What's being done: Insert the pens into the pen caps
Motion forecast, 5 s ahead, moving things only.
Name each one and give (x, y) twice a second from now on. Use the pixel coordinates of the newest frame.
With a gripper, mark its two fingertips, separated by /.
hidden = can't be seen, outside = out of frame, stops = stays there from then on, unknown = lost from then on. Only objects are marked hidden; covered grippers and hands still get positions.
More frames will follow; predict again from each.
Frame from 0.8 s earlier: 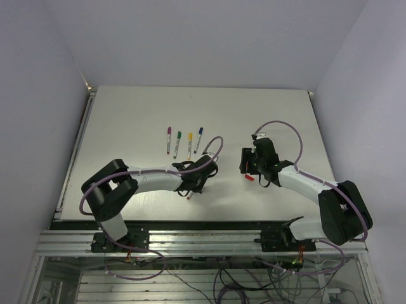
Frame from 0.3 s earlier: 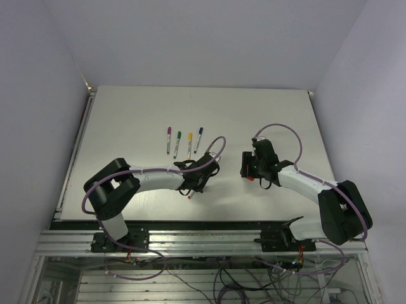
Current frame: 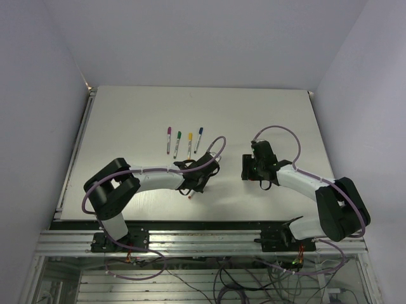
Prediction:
white pen with red end: (205, 178) (205, 178) (205, 178) (205, 178) (204, 178) (208, 170) (216, 164) (222, 161) stops
red pen cap: hidden (249, 177) (247, 179) (243, 179) (242, 178) hidden (242, 143) (240, 138) (238, 137) (236, 138) (232, 142)
robot's left gripper: (199, 186)/(199, 186) (200, 186)/(200, 186) (200, 186)/(200, 186) (200, 186)/(200, 186) (200, 186)/(200, 186) (206, 176)/(206, 176) (215, 165)/(215, 165) (224, 162)/(224, 162) stops
robot's right gripper: (242, 175)/(254, 175) (243, 175)/(251, 175) (240, 177)/(248, 177) (241, 178)/(244, 178) (240, 175)/(242, 175) (239, 155)/(241, 155) (241, 141)/(243, 142) (241, 135)/(243, 135) (238, 135)/(239, 135) (236, 136)/(238, 136) (233, 139)/(235, 139)

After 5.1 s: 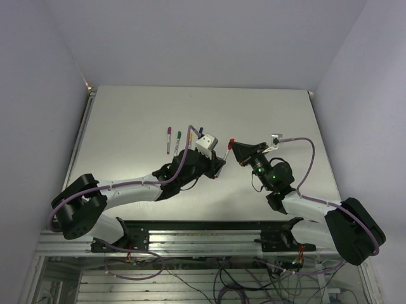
white pen with red end: (223, 160) (222, 159) (218, 156) (213, 155) (212, 134) (213, 138) (210, 141) (208, 143) stops
red pen cap: (231, 144) (227, 144) (222, 142) (217, 140) (214, 118) (216, 124) hidden hidden hidden (211, 132) (211, 132)
robot's left gripper: (225, 162)/(225, 162) (224, 158)/(224, 158) (219, 154)/(219, 154) (214, 152)/(214, 152) (213, 129)/(213, 129) (213, 136)/(213, 136) (213, 142)/(213, 142) (209, 142)/(209, 142) (207, 142)/(210, 142) (205, 133)/(208, 133) (171, 136)/(175, 136)
robot's right gripper: (231, 142)/(232, 142) (226, 143)/(228, 142) (221, 141)/(222, 141) (215, 141)/(217, 141) (211, 167)/(212, 167) (223, 153)/(229, 153) (237, 152)/(245, 153) (239, 153)/(247, 154) (239, 153)/(247, 155) (256, 146)/(266, 149) (287, 152)/(297, 160)

